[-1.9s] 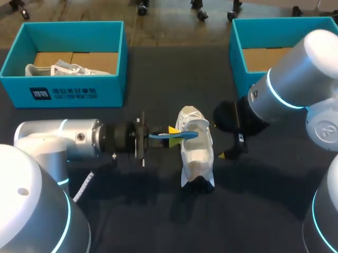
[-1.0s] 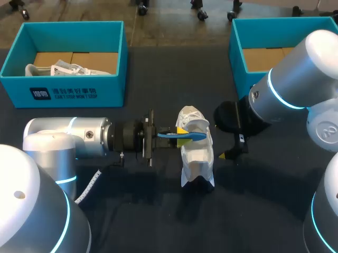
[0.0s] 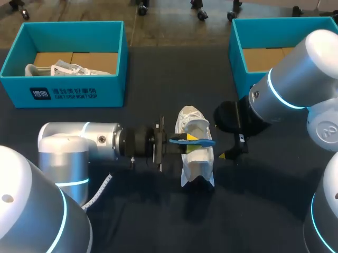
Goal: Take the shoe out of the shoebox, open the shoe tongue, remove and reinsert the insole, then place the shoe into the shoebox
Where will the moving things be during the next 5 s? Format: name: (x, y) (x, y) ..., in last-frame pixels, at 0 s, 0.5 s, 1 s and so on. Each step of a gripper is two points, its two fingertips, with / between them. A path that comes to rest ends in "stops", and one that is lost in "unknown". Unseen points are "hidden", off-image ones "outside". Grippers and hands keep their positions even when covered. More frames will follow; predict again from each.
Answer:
blue and black insole: (192, 143) (196, 149) (198, 150) (199, 149) (199, 148) (199, 146) (198, 146) (197, 146) (197, 146) (196, 145) (195, 144)
robot's left gripper: (201, 142)/(201, 144) (205, 149)/(205, 152) (204, 150)/(204, 152) (206, 149)/(206, 151) (205, 147)/(205, 149) (202, 145)/(202, 147) (203, 140)/(203, 148) (203, 137)/(204, 147) (201, 141)/(201, 149) (196, 151)/(196, 154) (197, 150)/(197, 152)

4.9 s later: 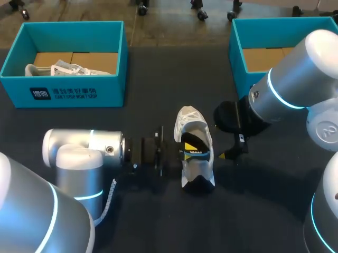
robot's left gripper: (196, 151)/(196, 153) (198, 146)/(198, 150) (197, 145)/(197, 151) (194, 152)/(194, 153) (195, 144)/(194, 145) (197, 138)/(196, 151) (196, 149)/(196, 153) (197, 147)/(197, 149) (201, 140)/(199, 152) (196, 146)/(196, 155) (199, 150)/(198, 152)

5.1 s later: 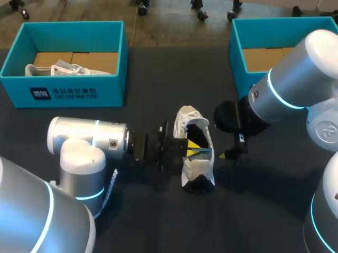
robot's left gripper: (199, 149)/(199, 150) (201, 146)/(200, 155) (199, 140)/(197, 154) (194, 136)/(191, 151) (194, 123)/(184, 149) (192, 111)/(176, 139) (191, 109)/(172, 136) (191, 109)/(173, 135) (189, 118)/(166, 140) (191, 107)/(164, 125) (187, 111)/(177, 116)
robot's right gripper: (222, 156)/(219, 129) (222, 156)/(219, 129) (222, 156)/(219, 129) (222, 156)/(219, 129) (222, 156)/(219, 129) (231, 157)/(227, 131) (250, 149)/(246, 123) (268, 129)/(265, 105) (281, 119)/(276, 94) (290, 114)/(286, 89) (291, 114)/(287, 89)

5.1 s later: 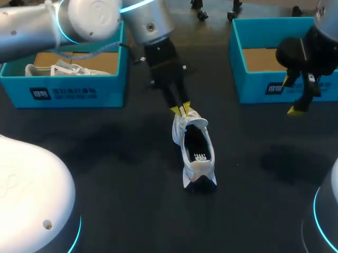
robot's left gripper: (186, 113)/(180, 115) (189, 128)/(188, 128) (194, 141)/(194, 141) (198, 150)/(198, 150) (200, 149)/(199, 149) (198, 148)/(197, 149) (199, 149)/(198, 149) (202, 155)/(201, 155) (203, 157)/(203, 157) (203, 166)/(202, 166) (203, 165)/(202, 165)

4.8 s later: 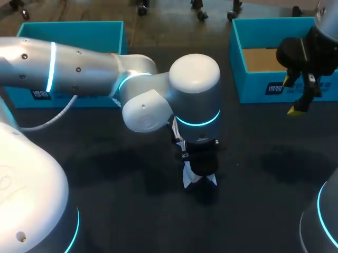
robot's left gripper: (202, 170)/(201, 170) (201, 157)/(201, 157) (201, 156)/(201, 156) (200, 139)/(199, 139) (205, 140)/(187, 145) (208, 138)/(181, 146) (210, 128)/(183, 136) (203, 113)/(182, 119) (197, 121)/(187, 124) (199, 139)/(188, 142) (200, 139)/(189, 142)

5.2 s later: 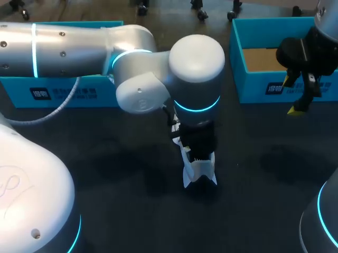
white sneaker with black heel: (195, 149) (195, 149) (195, 149) (195, 149) (195, 149) (195, 149) (194, 143) (192, 121) (189, 99) (179, 84) (166, 70)
blue and black insole: (196, 146) (196, 146) (196, 146) (196, 146) hidden hidden hidden hidden (189, 93) hidden hidden
robot's left gripper: (200, 142)/(189, 146) (204, 133)/(182, 147) (208, 132)/(188, 151) (206, 139)/(198, 166) (202, 154)/(209, 183) (198, 161)/(205, 187) (200, 175)/(201, 183) (195, 169)/(196, 173) (196, 138)/(197, 142) (194, 112)/(195, 116) (185, 109)/(186, 113)

